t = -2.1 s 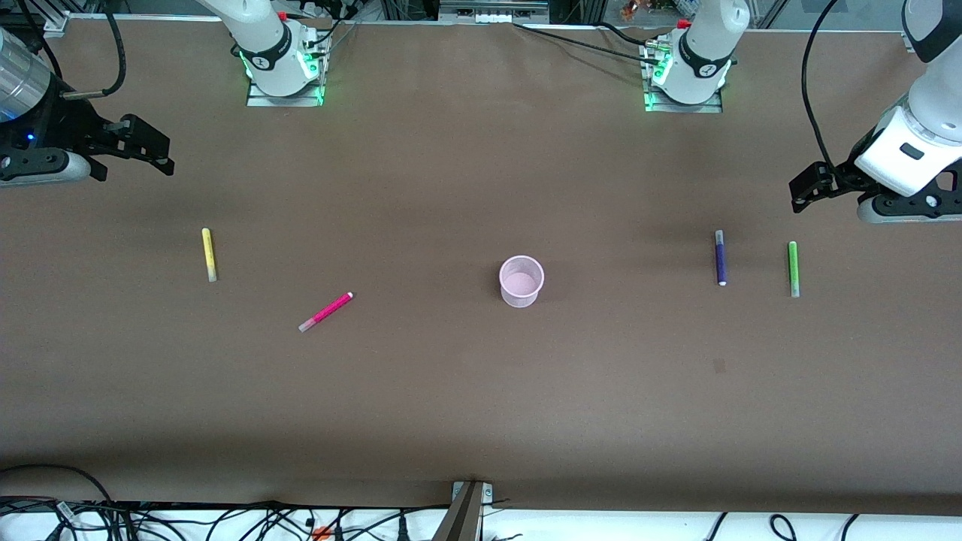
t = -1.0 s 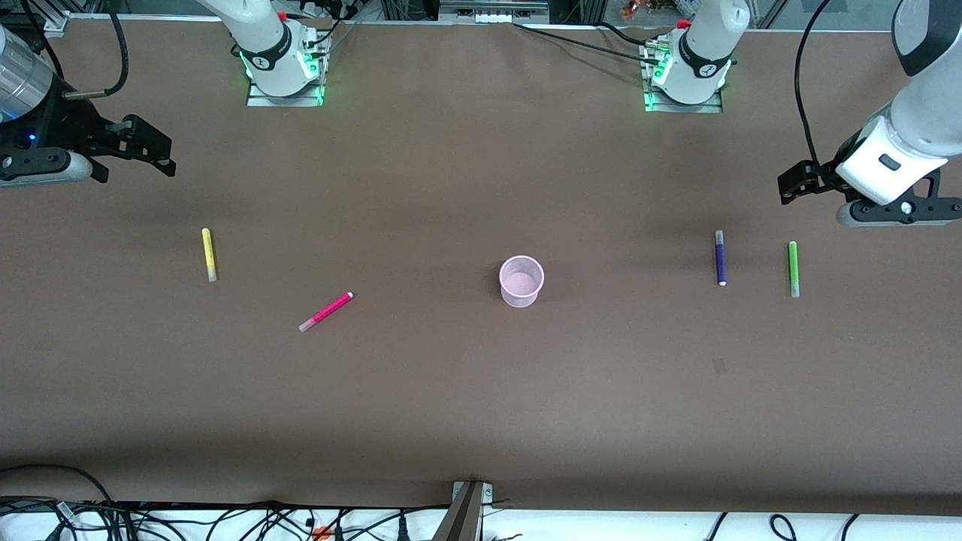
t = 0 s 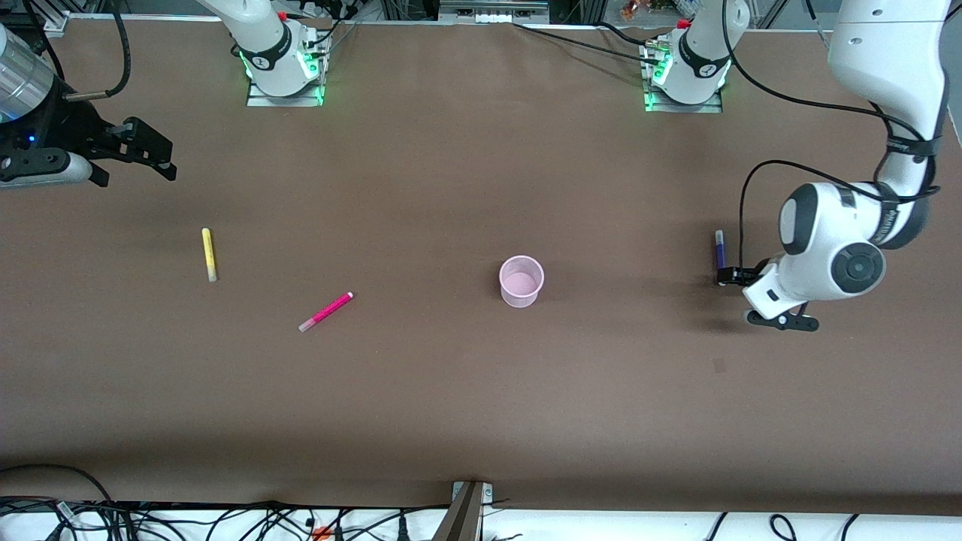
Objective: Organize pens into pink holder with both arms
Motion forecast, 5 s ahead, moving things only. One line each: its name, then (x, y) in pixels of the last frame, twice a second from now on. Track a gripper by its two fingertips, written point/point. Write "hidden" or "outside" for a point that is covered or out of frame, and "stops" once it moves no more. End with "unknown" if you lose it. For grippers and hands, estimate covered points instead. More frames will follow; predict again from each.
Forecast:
purple pen: (720, 257) (720, 257) (724, 260) (730, 264) (672, 268) (612, 271) (550, 279) (509, 286) (513, 285) stops
robot's left gripper: (724, 278)/(765, 283) (707, 269)/(743, 275) (712, 267)/(726, 269) (724, 274)/(732, 276) (696, 271)/(703, 275) (606, 268)/(611, 275) (528, 289)/(531, 298) (503, 283)/(506, 292) (510, 265)/(518, 297) (588, 242)/(601, 287) (695, 221)/(725, 264)
robot's right gripper: (110, 181)/(171, 176) (111, 184)/(172, 179) (112, 186)/(173, 180) (112, 189)/(173, 184) (113, 197)/(174, 192) (113, 197)/(174, 192) (112, 197)/(173, 192) (110, 201)/(172, 195) (117, 206)/(178, 200) (170, 237)/(224, 232) (241, 263)/(284, 271)

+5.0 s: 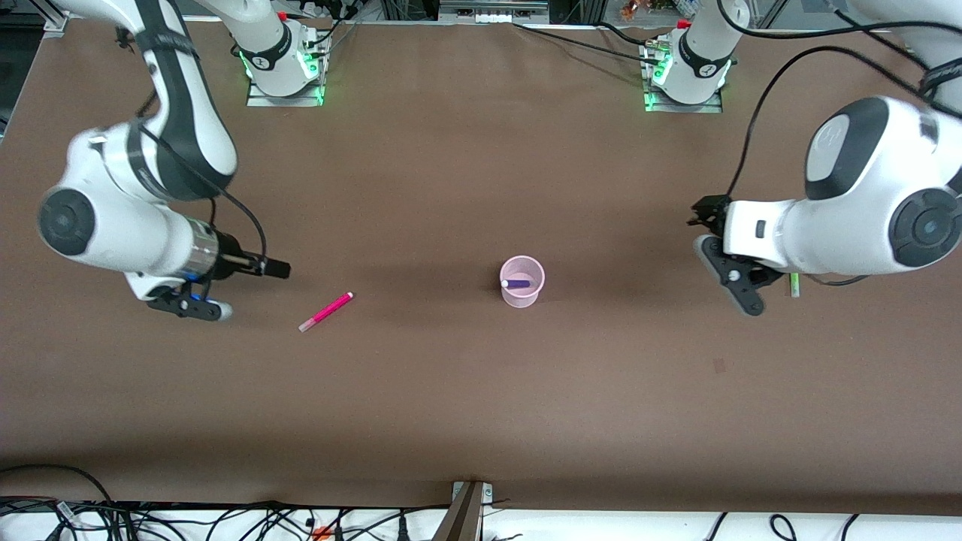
pink pen: (326, 311) (326, 311) (326, 311) (329, 312) (353, 303) (404, 284) (456, 275) (508, 266) (542, 261) stops
robot's left gripper: (698, 221)/(728, 263) (770, 216)/(824, 248) (812, 217)/(877, 236) (807, 212)/(872, 215) (813, 208)/(877, 212) (814, 209)/(878, 212) (831, 193)/(897, 196) (847, 196)/(911, 197) (858, 193)/(926, 194) (850, 186)/(917, 187) (838, 179)/(904, 182)
robot's right gripper: (243, 263)/(286, 273) (306, 295)/(338, 315) (328, 292)/(353, 313) (337, 296)/(346, 304) (358, 290)/(364, 295) (429, 251)/(434, 257) (515, 220)/(518, 228) (557, 228)/(559, 236) (555, 254)/(557, 262) (556, 258)/(557, 266) (559, 261)/(560, 269)

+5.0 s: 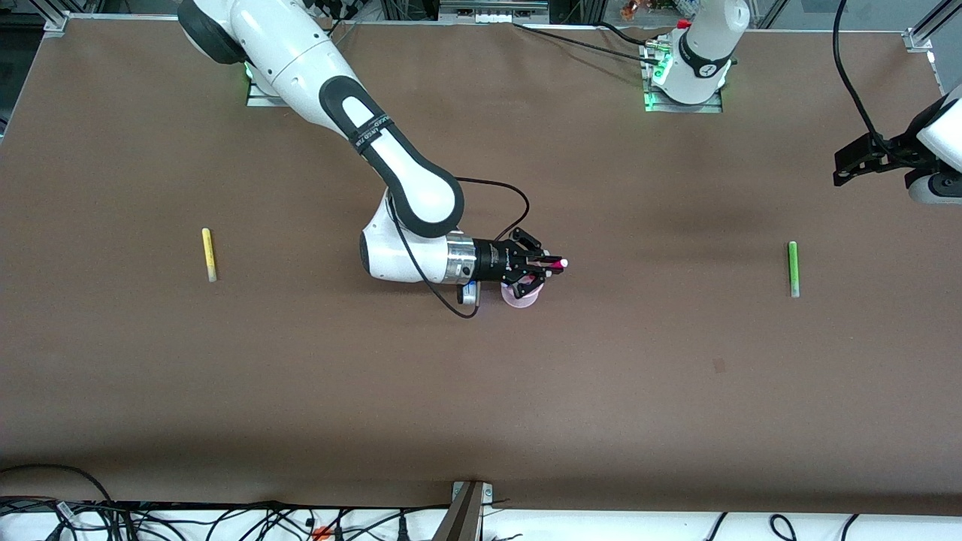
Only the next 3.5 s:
pink pen: (544, 266) (545, 266) (539, 271) (528, 280) stops
robot's left gripper: (838, 179)/(904, 182) (842, 172)/(908, 174) (875, 164)/(947, 163) (871, 162)/(942, 162) (859, 163)/(928, 164) stops
robot's right gripper: (559, 261)/(560, 269) (563, 262)/(564, 270) (556, 264)/(556, 276) (546, 254)/(547, 296) (515, 257)/(528, 296) (414, 236)/(447, 264) (263, 209)/(313, 215) (165, 176)/(222, 173)

